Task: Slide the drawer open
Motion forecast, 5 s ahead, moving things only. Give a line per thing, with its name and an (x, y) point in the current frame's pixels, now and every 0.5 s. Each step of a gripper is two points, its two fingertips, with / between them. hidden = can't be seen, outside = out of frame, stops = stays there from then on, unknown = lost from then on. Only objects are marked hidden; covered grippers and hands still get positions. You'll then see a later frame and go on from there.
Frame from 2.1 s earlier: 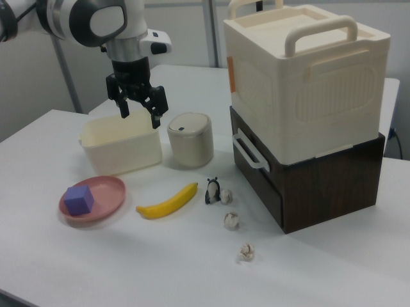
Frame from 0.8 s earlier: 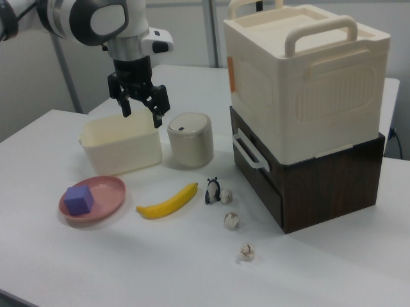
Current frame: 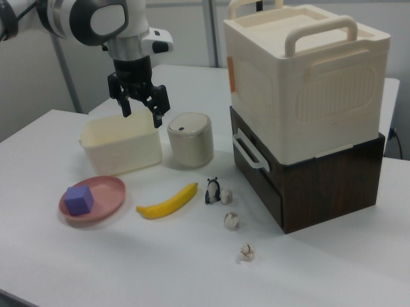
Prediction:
gripper: (158, 126)/(129, 116) (158, 126)/(129, 116) (158, 126)/(130, 117) (171, 121)/(143, 112) (190, 123)/(156, 125) (213, 129)/(181, 136) (224, 138)/(193, 147) (234, 142)/(203, 151) (248, 145)/(218, 155) stops

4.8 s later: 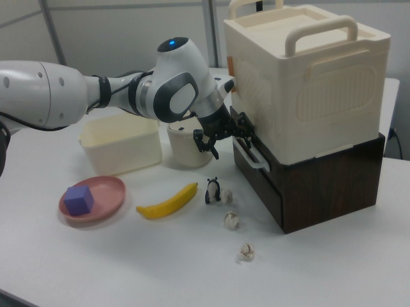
gripper: (249, 147)/(219, 157) (250, 147)/(220, 158) (249, 148)/(220, 159) (248, 152)/(218, 163) (239, 152)/(213, 161) (225, 157)/(219, 160) (244, 146)/(229, 151) (242, 154)/(228, 160) (247, 154)/(233, 159) (244, 155)/(236, 158) (243, 156)/(237, 158)

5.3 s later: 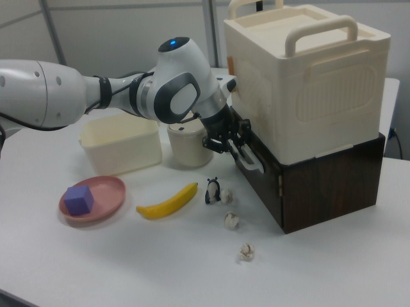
wooden drawer with white handle: (291, 145) (289, 146) (284, 147) (279, 148) (273, 150) (270, 151) (267, 151) (265, 152) (261, 153) (258, 154) (255, 155)
gripper: (243, 155)/(237, 158) (241, 156)/(235, 159) (234, 158)/(228, 160) (227, 160)/(222, 162) (224, 161)/(219, 163) (221, 162)/(216, 164) (219, 163)/(214, 164) (217, 163)/(212, 165) (211, 163)/(206, 165) (206, 164)/(201, 165) (204, 163)/(199, 165)

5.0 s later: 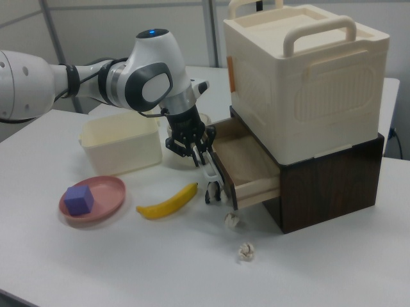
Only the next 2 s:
gripper: (204, 163)/(198, 165) (198, 163)/(187, 166) (203, 156)/(170, 164) (175, 137)/(143, 136) (161, 131)/(131, 127)

